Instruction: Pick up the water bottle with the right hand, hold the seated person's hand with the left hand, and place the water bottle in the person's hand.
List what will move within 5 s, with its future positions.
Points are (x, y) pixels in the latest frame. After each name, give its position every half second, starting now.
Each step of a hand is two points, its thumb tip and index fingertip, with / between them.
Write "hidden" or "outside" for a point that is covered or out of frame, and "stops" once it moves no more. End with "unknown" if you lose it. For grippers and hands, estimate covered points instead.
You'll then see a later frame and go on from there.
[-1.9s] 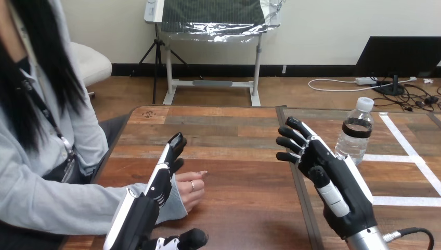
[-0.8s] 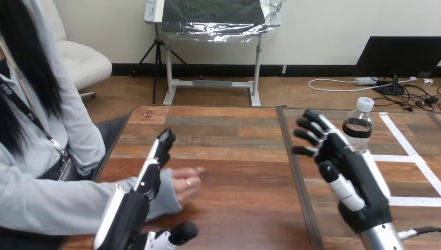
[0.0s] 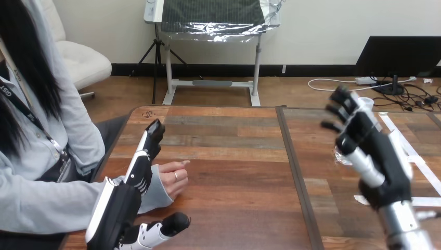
left robot hand: (189, 219)/(157, 120) (185, 215)/(152, 115) (186, 216)/(152, 115) (184, 215)/(150, 115) (182, 215)/(148, 115) (181, 215)/(147, 114) (180, 214)/(146, 114) (179, 214)/(144, 113) (176, 215)/(139, 112) (175, 218)/(137, 111) (176, 221)/(136, 111)
right robot hand: (341, 140)/(339, 88) (358, 116)/(369, 63) (375, 88)/(396, 45) (386, 75)/(415, 40) (387, 70)/(423, 43) (380, 77)/(417, 56) (370, 86)/(409, 70) (360, 96)/(401, 85) (355, 104)/(399, 99) (351, 109)/(396, 106) (349, 114)/(394, 110)

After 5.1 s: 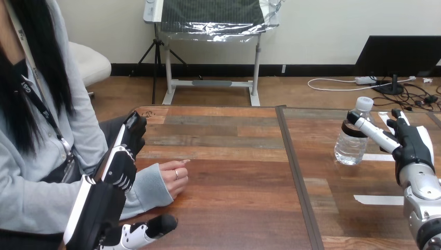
left robot hand: (176, 221)/(136, 111) (177, 223)/(137, 112) (179, 226)/(139, 113) (179, 238)/(137, 119) (178, 244)/(136, 123) (178, 245)/(136, 124) stops
right robot hand: (349, 115)/(394, 111) (345, 119)/(389, 115) (340, 124)/(385, 119) (339, 126)/(383, 122) (333, 128)/(379, 125) (332, 125)/(377, 122) (330, 122)/(376, 118) (329, 120)/(375, 117) stops

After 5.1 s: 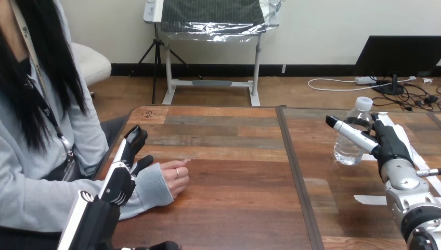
clear water bottle with black band: (354, 134) (353, 134) (353, 134) (352, 134) (352, 134) (352, 134) (351, 134) (351, 134) (349, 134) (340, 134) (327, 133)
left robot hand: (179, 247)/(138, 126) (179, 247)/(137, 125) (178, 246)/(137, 125) (178, 246)/(136, 124) (178, 246)/(139, 124) (178, 246)/(140, 125) (178, 247)/(140, 125) (177, 249)/(139, 128) (173, 249)/(135, 135) (169, 249)/(130, 142) (169, 249)/(130, 142)
right robot hand: (327, 119)/(374, 115) (326, 118)/(373, 115) (326, 118)/(373, 114) (326, 117)/(372, 113) (325, 118)/(371, 113) (325, 119)/(371, 112) (324, 120)/(371, 112) (322, 125)/(371, 112) (321, 129)/(371, 113) (320, 132)/(363, 116) (316, 133)/(347, 122)

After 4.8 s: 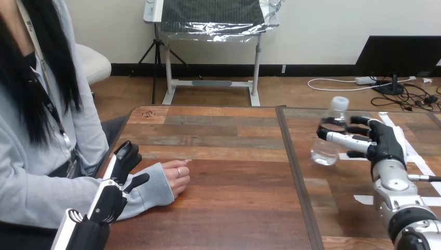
clear water bottle with black band: (331, 133) (321, 133) (315, 133) (315, 133) (314, 132) (313, 130) stops
left robot hand: (168, 249)/(129, 142) (170, 249)/(132, 142) (172, 249)/(134, 142) (173, 249)/(135, 142) (178, 249)/(141, 138) (181, 249)/(144, 133) (182, 249)/(145, 128) (182, 248)/(145, 123) (180, 244)/(143, 119) (180, 244)/(142, 122) (181, 242)/(144, 126)
right robot hand: (318, 132)/(351, 119) (313, 134)/(339, 125) (309, 133)/(330, 127) (306, 130)/(325, 125) (300, 133)/(320, 126) (293, 139)/(313, 127) (291, 143)/(312, 128) (291, 150)/(311, 133) (293, 159)/(310, 137) (297, 163)/(312, 141) (307, 151)/(324, 130)

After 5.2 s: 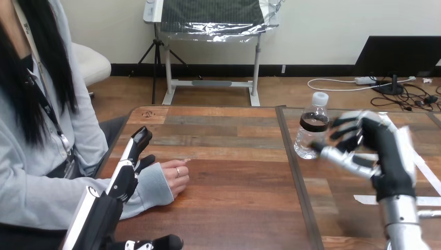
left robot hand: (182, 242)/(145, 127) (184, 233)/(147, 117) (185, 232)/(147, 116) (185, 232)/(147, 115) (187, 233)/(149, 115) (190, 236)/(150, 116) (191, 237)/(151, 116) (192, 239)/(152, 118) (192, 241)/(153, 121) (193, 243)/(154, 124) (196, 247)/(156, 128)
right robot hand: (311, 145)/(330, 124) (330, 99)/(354, 75) (336, 67)/(368, 39) (341, 35)/(381, 3) (332, 22)/(370, 0) (325, 9)/(355, 0) (312, 11)/(340, 0) (302, 19)/(331, 4) (293, 28)/(325, 9) (284, 39)/(317, 17) (272, 56)/(304, 35)

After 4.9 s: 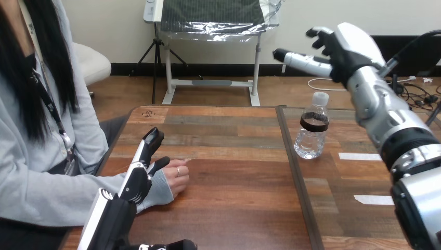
left robot hand: (196, 247)/(156, 128) (196, 249)/(155, 131) (196, 249)/(156, 137) (194, 249)/(154, 142) (193, 249)/(153, 147) (192, 249)/(151, 149) (190, 249)/(150, 147) (189, 249)/(148, 146) (189, 249)/(147, 145) (189, 249)/(148, 143) (189, 249)/(149, 140)
right robot hand: (274, 53)/(307, 33) (263, 66)/(294, 43) (257, 74)/(289, 52) (255, 81)/(285, 61) (255, 88)/(283, 70) (256, 86)/(283, 70) (258, 82)/(283, 69) (261, 81)/(283, 70) (265, 79)/(283, 70) (269, 78)/(284, 70) (276, 75)/(286, 69)

